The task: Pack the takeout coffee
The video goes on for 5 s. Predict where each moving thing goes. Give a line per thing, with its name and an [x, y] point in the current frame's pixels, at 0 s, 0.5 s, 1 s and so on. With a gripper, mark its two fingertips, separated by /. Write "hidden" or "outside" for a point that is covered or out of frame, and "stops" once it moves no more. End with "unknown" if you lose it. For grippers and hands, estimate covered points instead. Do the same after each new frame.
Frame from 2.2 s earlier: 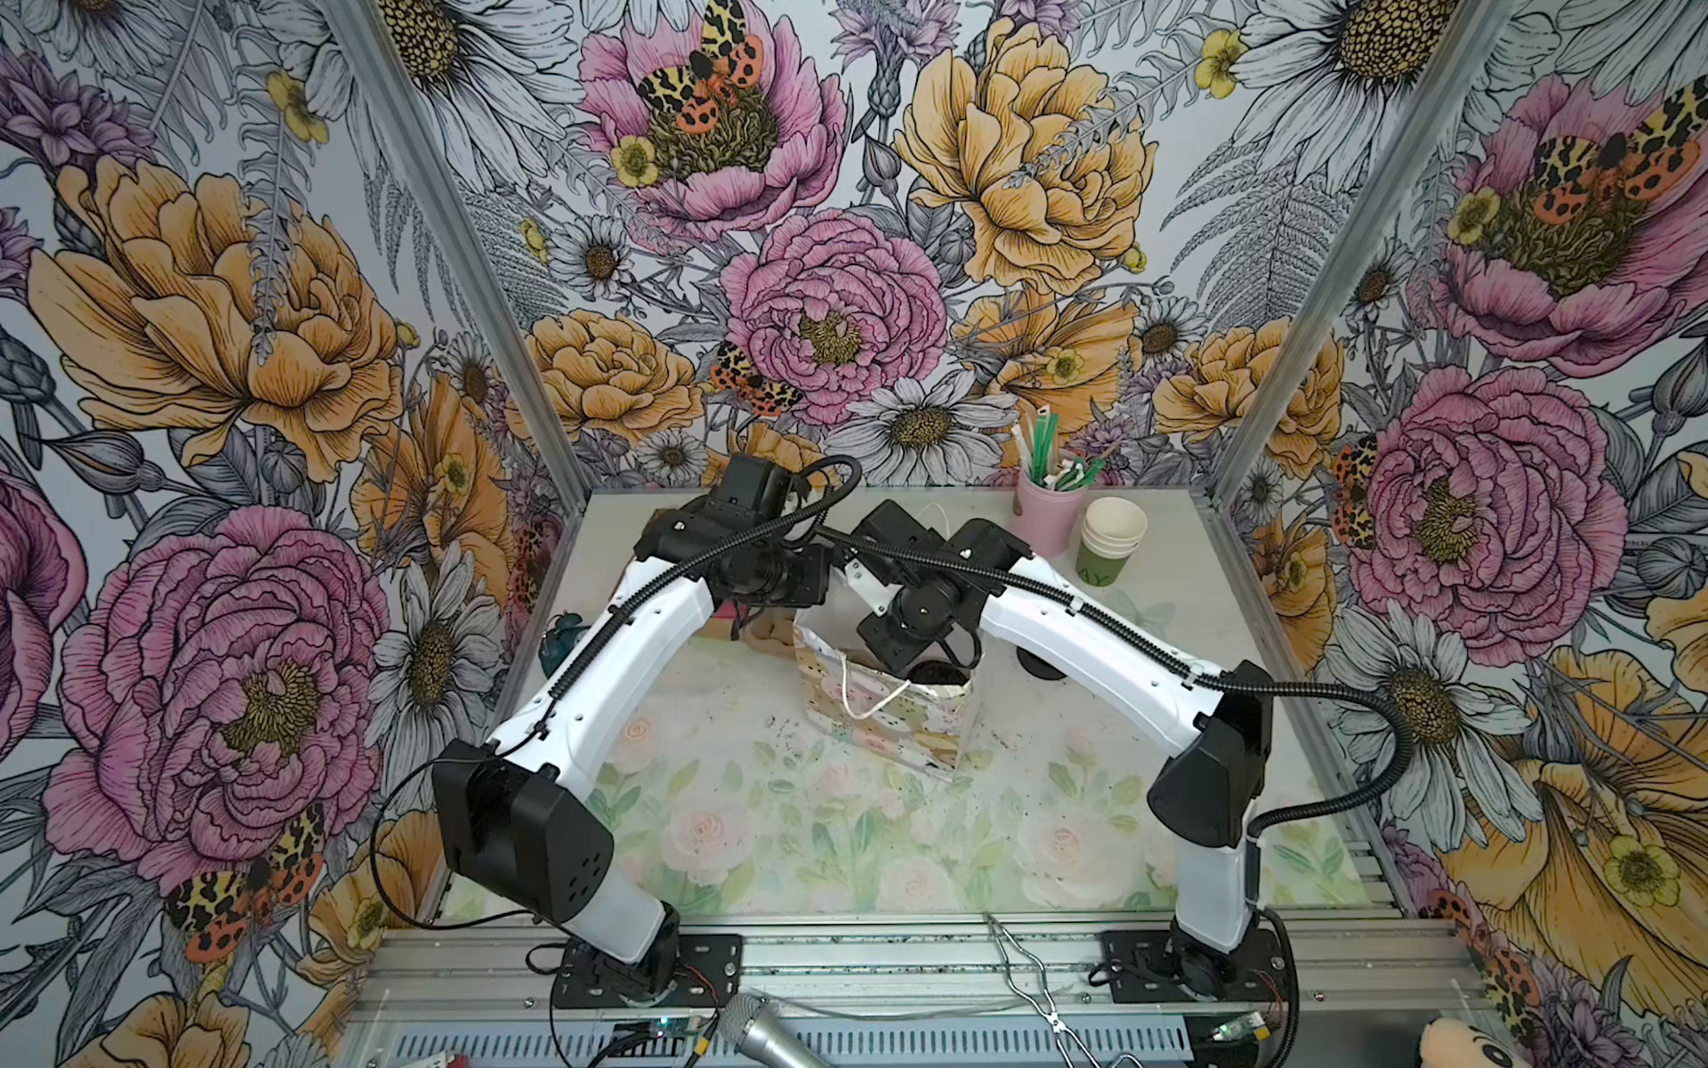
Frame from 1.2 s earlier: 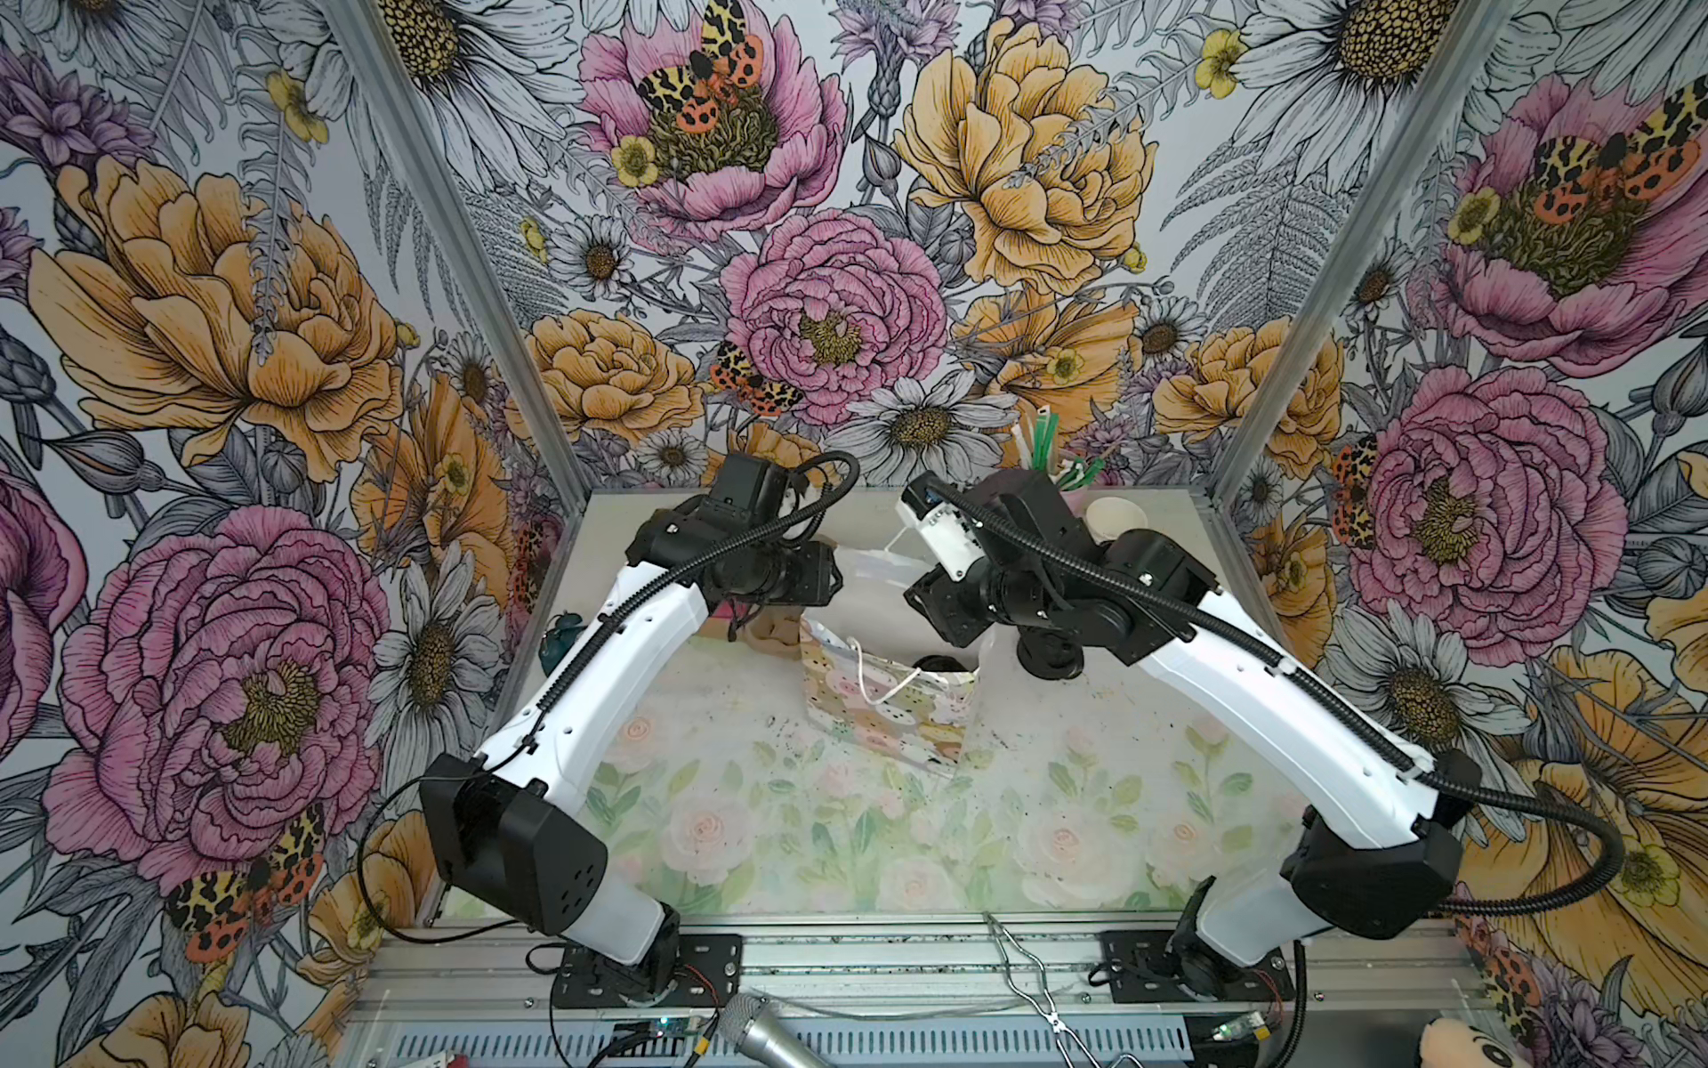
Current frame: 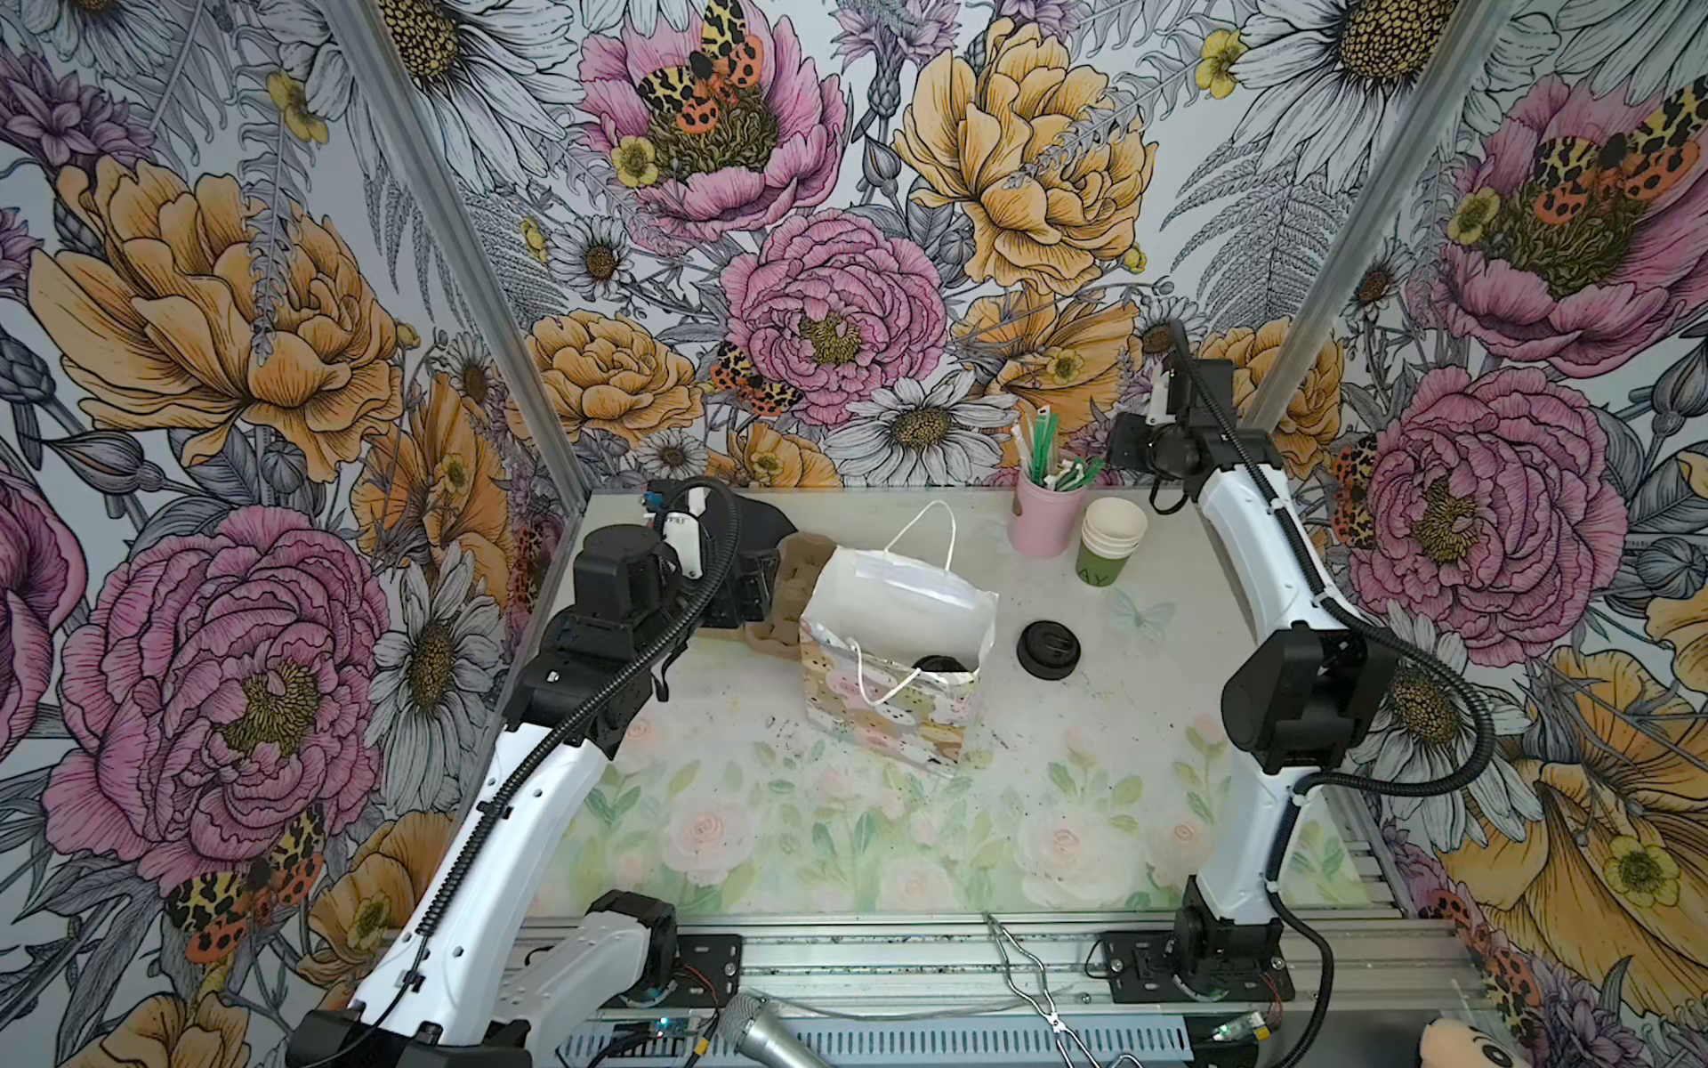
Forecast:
robot's right gripper: [1109, 437]/[1147, 445] [1094, 443]/[1120, 450] [1096, 447]/[1114, 452] [1090, 462]/[1101, 465] [1089, 464]/[1091, 464] [1101, 436]/[1103, 436] [1111, 424]/[1113, 424] [1104, 435]/[1106, 435] [1070, 481]/[1087, 483] [1087, 476]/[1094, 477] [1102, 464]/[1111, 464]

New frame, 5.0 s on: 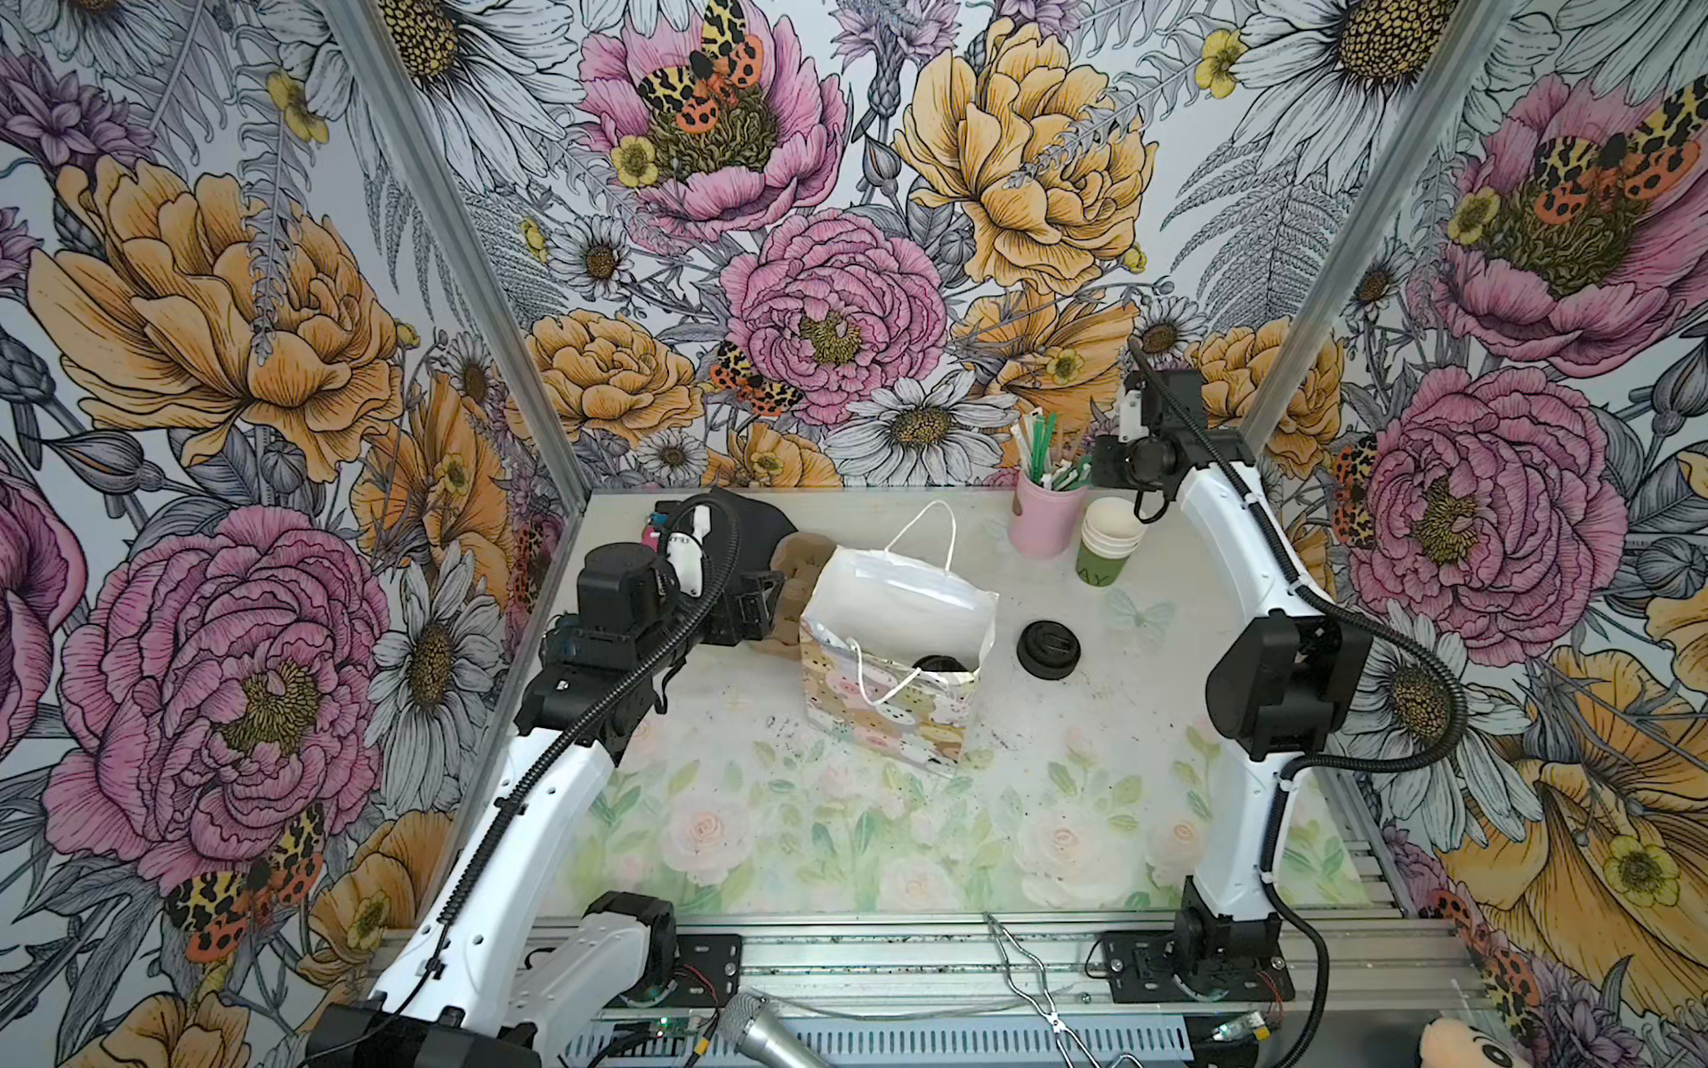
green wrapped straw: [1062, 491] [1062, 491] [1062, 491] [1062, 491] [1060, 493] [1062, 483] [1071, 459] [1083, 433] [1094, 406] [991, 471] [917, 543]
robot's right gripper: [1102, 464]/[1111, 464] [1082, 477]/[1103, 478] [1081, 477]/[1101, 480] [1083, 473]/[1097, 476] [1084, 479]/[1086, 479] [1089, 468]/[1091, 469] [1107, 443]/[1109, 443] [1135, 403]/[1137, 404] [1143, 379]/[1146, 380] [1028, 445]/[1029, 445] [970, 522]/[971, 521]

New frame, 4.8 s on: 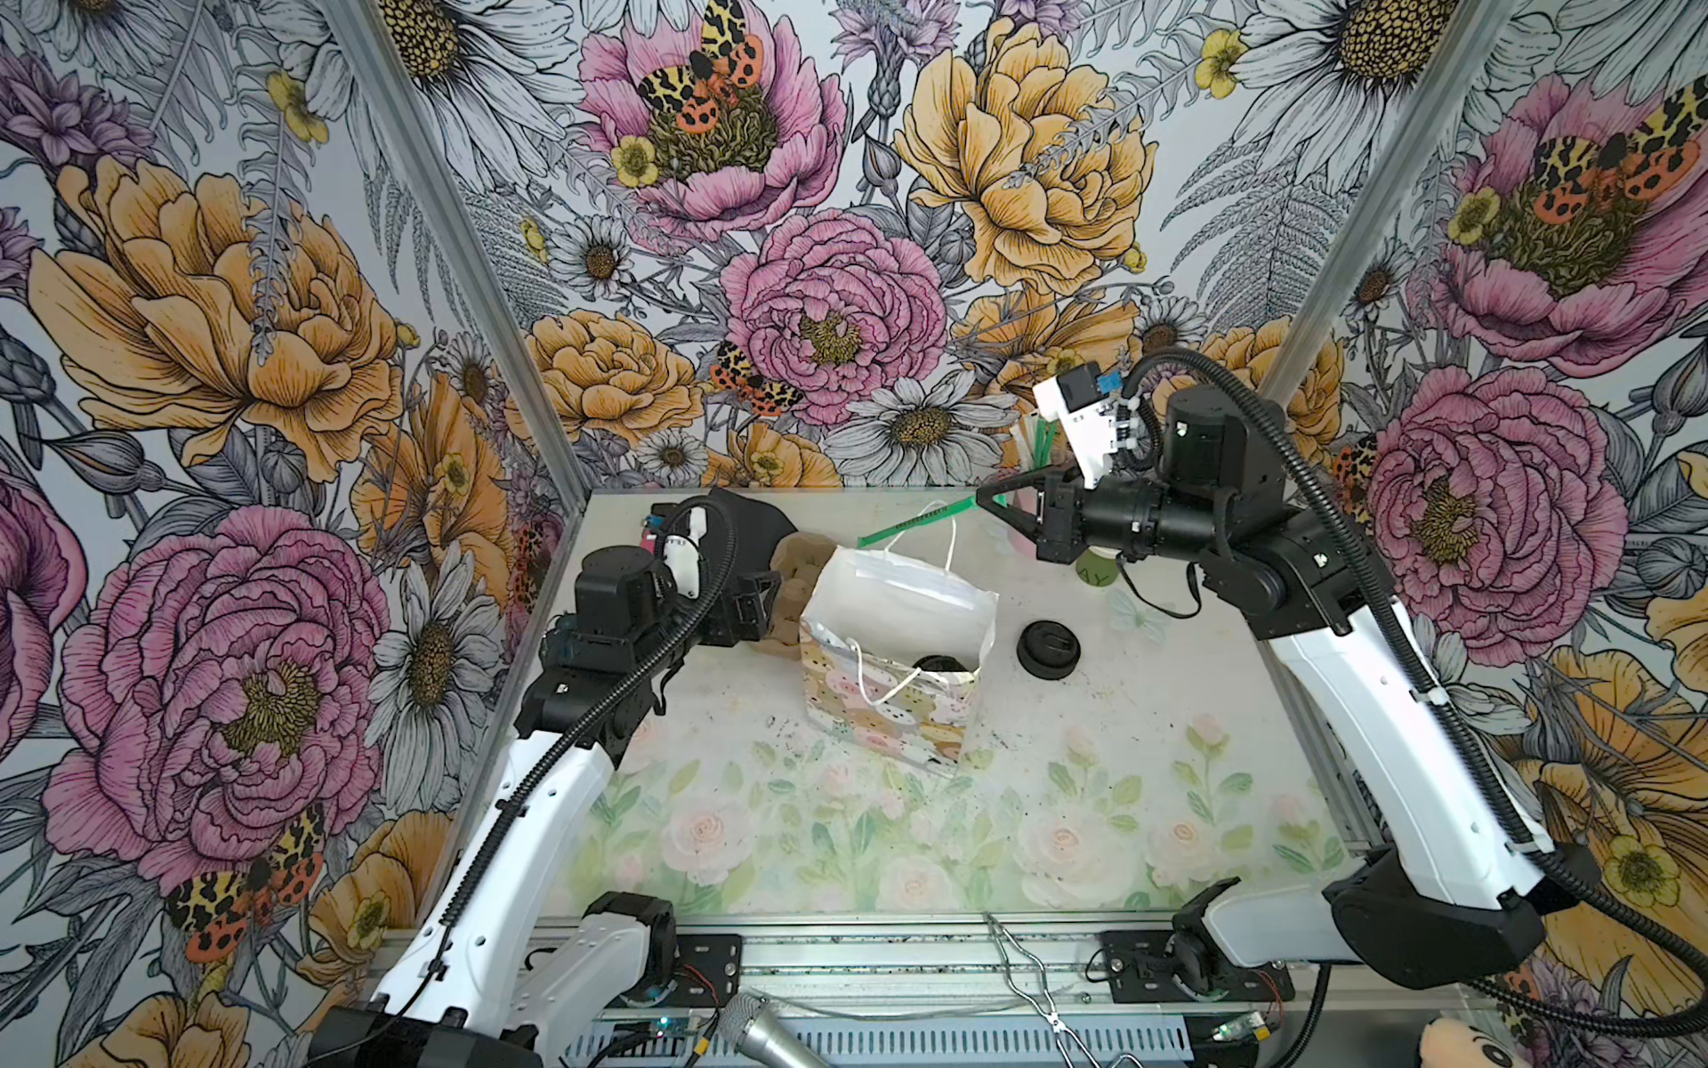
green wrapped straw: [923, 518] [907, 574] [894, 601] [892, 630] [934, 657] stops
dark gray napkin: [739, 542] [739, 542] [739, 542] [739, 542] [739, 542] [739, 542] [739, 542] [739, 542] [736, 542] [713, 545] [676, 562]
robot's left gripper: [711, 575]/[777, 578] [711, 576]/[777, 578] [710, 576]/[776, 578] [709, 576]/[775, 578] [683, 581]/[744, 555] [698, 607]/[727, 559] [721, 608]/[736, 564] [737, 608]/[742, 588] [739, 591]/[739, 591] [700, 551]/[700, 550] [665, 568]/[666, 567]
robot's right gripper: [979, 496]/[980, 495] [962, 548]/[964, 547] [928, 568]/[929, 567] [900, 593]/[911, 589] [910, 569]/[938, 555] [955, 556]/[1000, 536] [986, 543]/[1036, 528] [990, 547]/[1044, 531] stops

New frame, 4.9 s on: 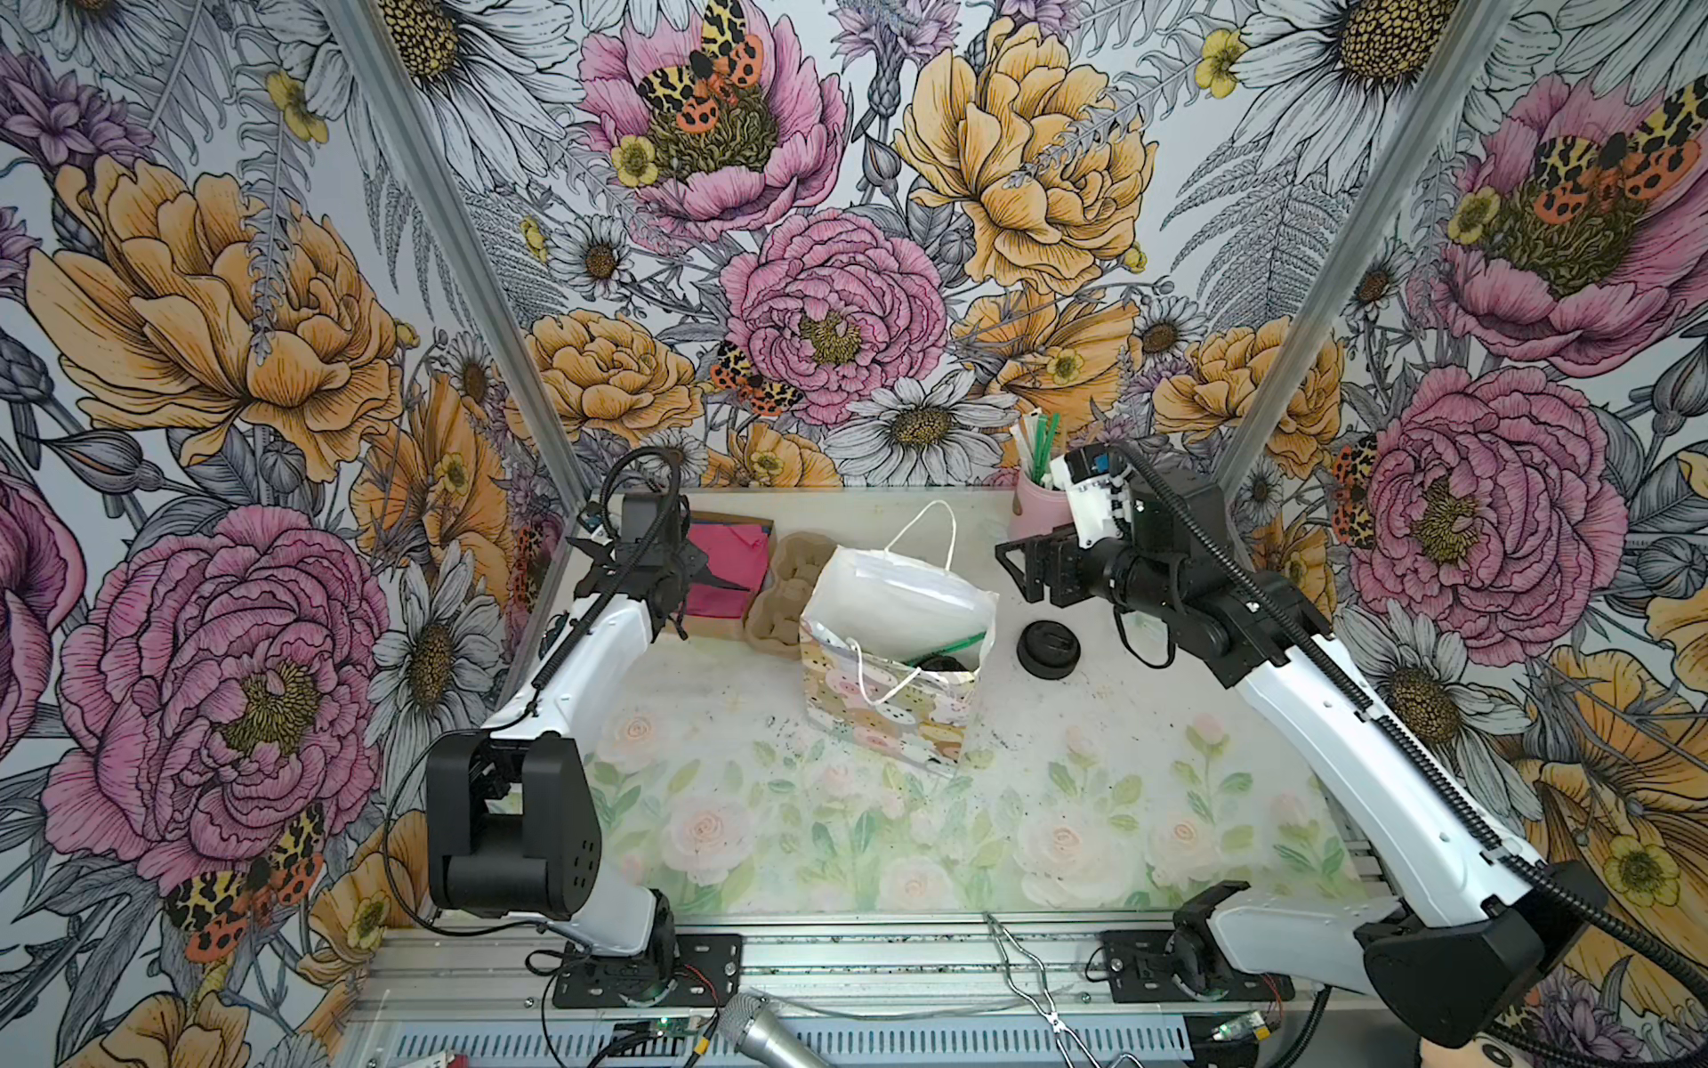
dark gray napkin: [670, 558] [699, 579] [699, 578] [699, 577] [699, 579] [699, 579] [699, 579] [699, 579] [689, 569] [699, 504] [775, 465]
robot's left gripper: [668, 563]/[669, 562] [678, 560]/[679, 559] [708, 566]/[709, 565] [677, 550]/[708, 530] [641, 553]/[673, 527] [650, 588]/[677, 561] [652, 603]/[677, 577] [662, 589]/[664, 587] [665, 562]/[666, 561] [677, 471]/[678, 470] [755, 448]/[755, 448]
robot's right gripper: [998, 551]/[1052, 535] [996, 557]/[1050, 542] [996, 562]/[1050, 547] [998, 564]/[1052, 550] [1000, 569]/[1054, 554] [1002, 571]/[1065, 553] [1006, 573]/[1070, 555] [1008, 573]/[1071, 555] [1009, 572]/[1073, 554] [1008, 550]/[1071, 520] [926, 528]/[975, 467]

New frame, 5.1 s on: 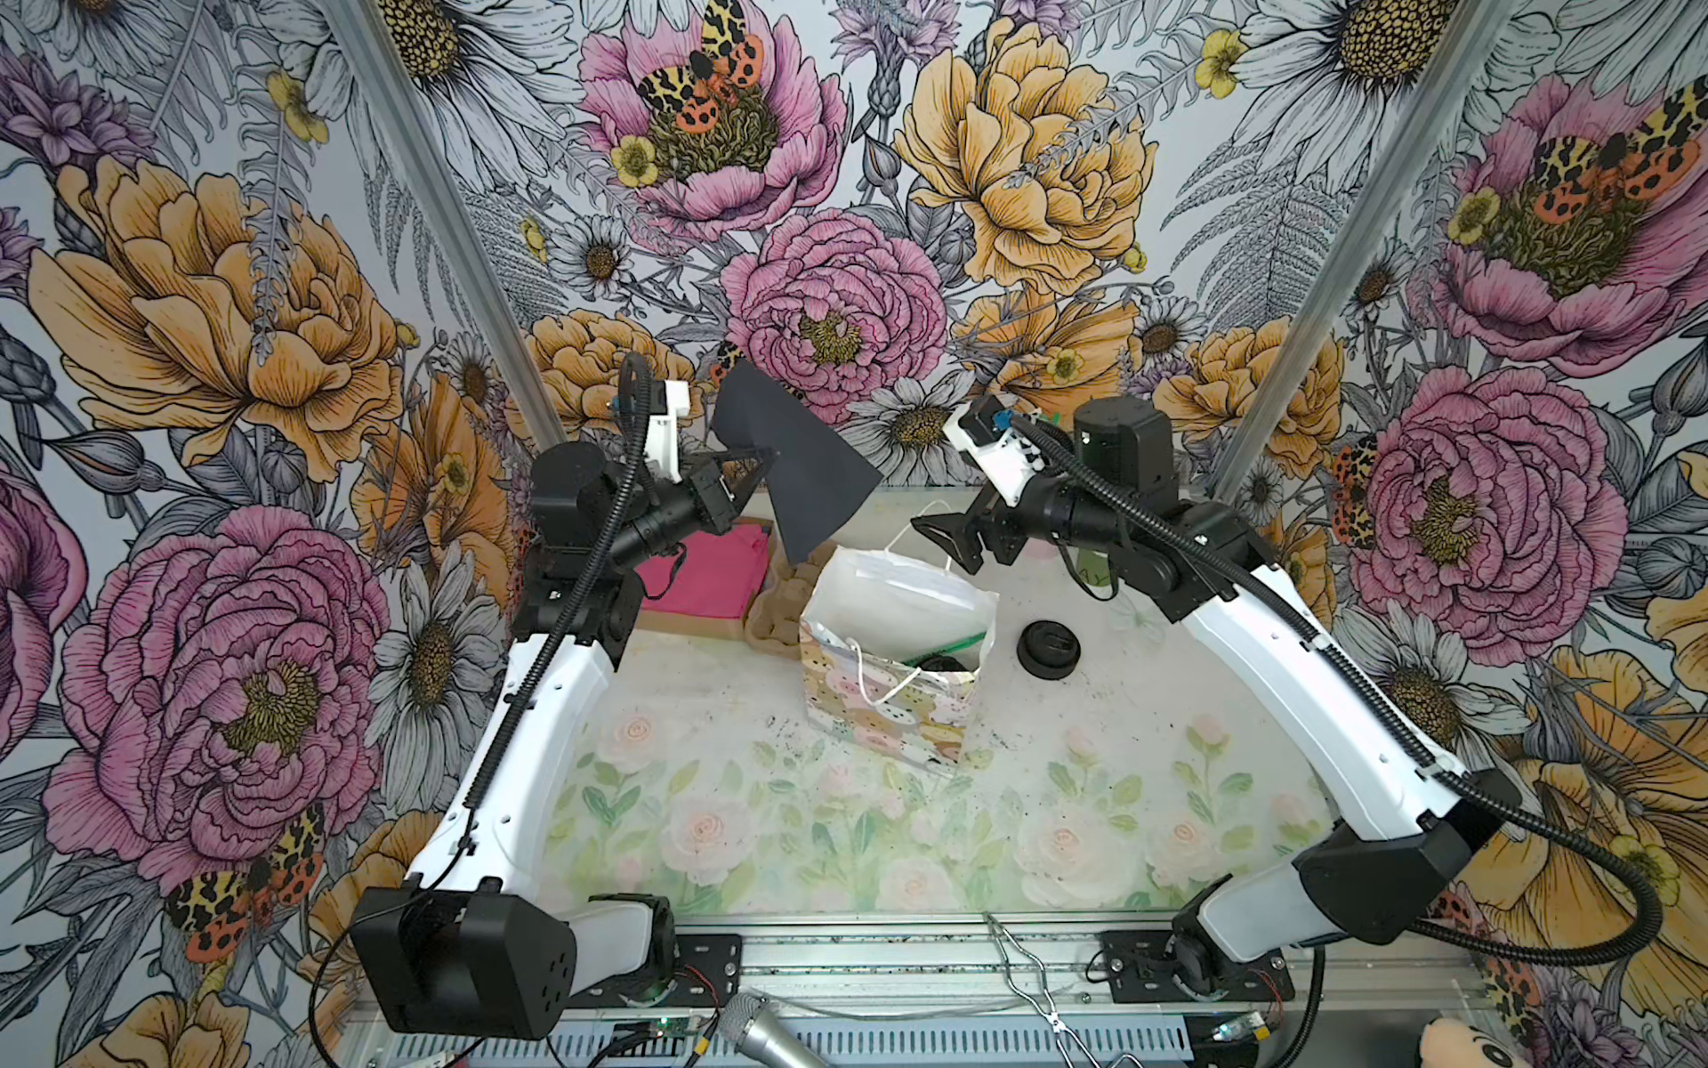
dark gray napkin: [793, 459] [864, 489] [882, 510] [893, 531] [903, 559] [906, 591] [904, 613] [900, 628] [895, 643] stops
robot's left gripper: [774, 454]/[774, 454] [840, 475]/[840, 475] [861, 487]/[861, 487] [849, 472]/[862, 487] [755, 463]/[799, 483] [755, 481]/[800, 498] [755, 485]/[801, 502] [751, 487]/[798, 500] [654, 517]/[726, 505] [603, 624]/[675, 598] [601, 641]/[671, 620]
robot's right gripper: [915, 521]/[961, 457] [867, 524]/[903, 446] [861, 520]/[880, 472] [873, 512]/[874, 510] [902, 560]/[903, 557] [899, 592]/[900, 589] [886, 619]/[898, 591] [882, 628]/[903, 578] [953, 544]/[1010, 484] [1132, 528]/[1215, 536] [1139, 600]/[1213, 615]

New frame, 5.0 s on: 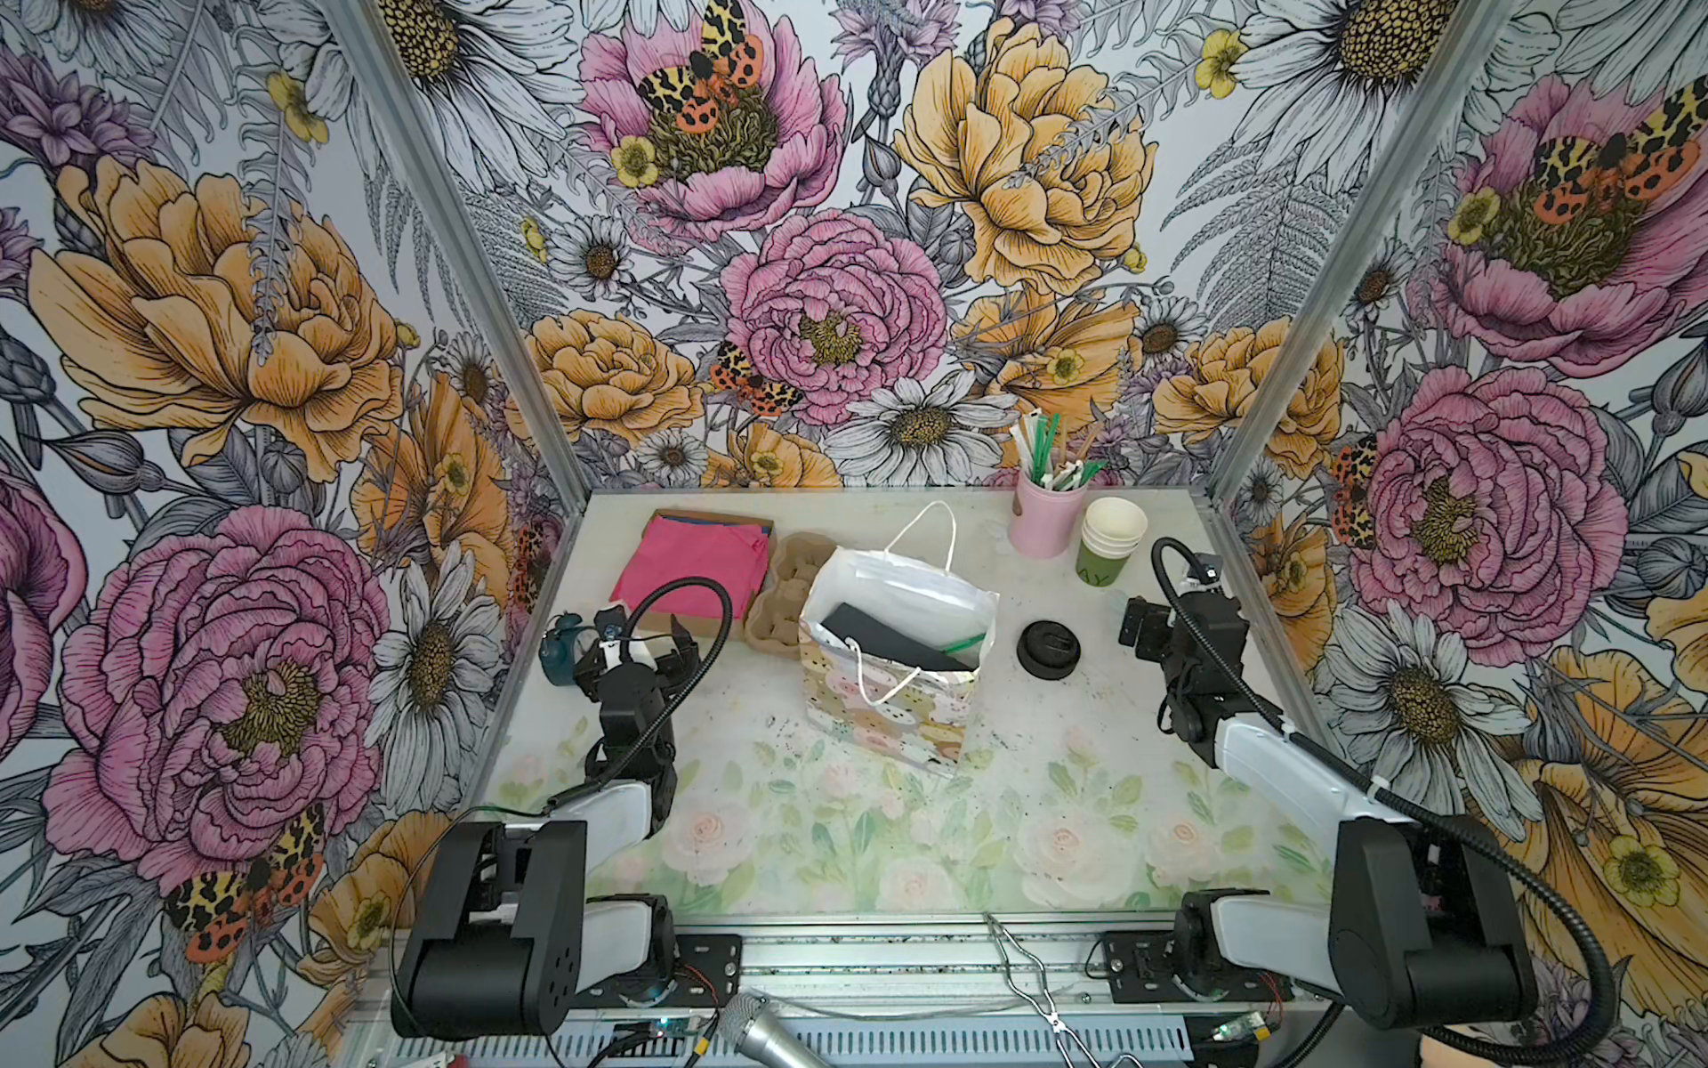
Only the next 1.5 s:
robot's left gripper: [603, 640]/[673, 619] [626, 639]/[694, 625] [629, 619]/[696, 605] [633, 623]/[700, 610]
robot's right gripper: [1137, 601]/[1211, 615] [1113, 628]/[1182, 637] [1115, 617]/[1184, 626] [1123, 614]/[1192, 626]

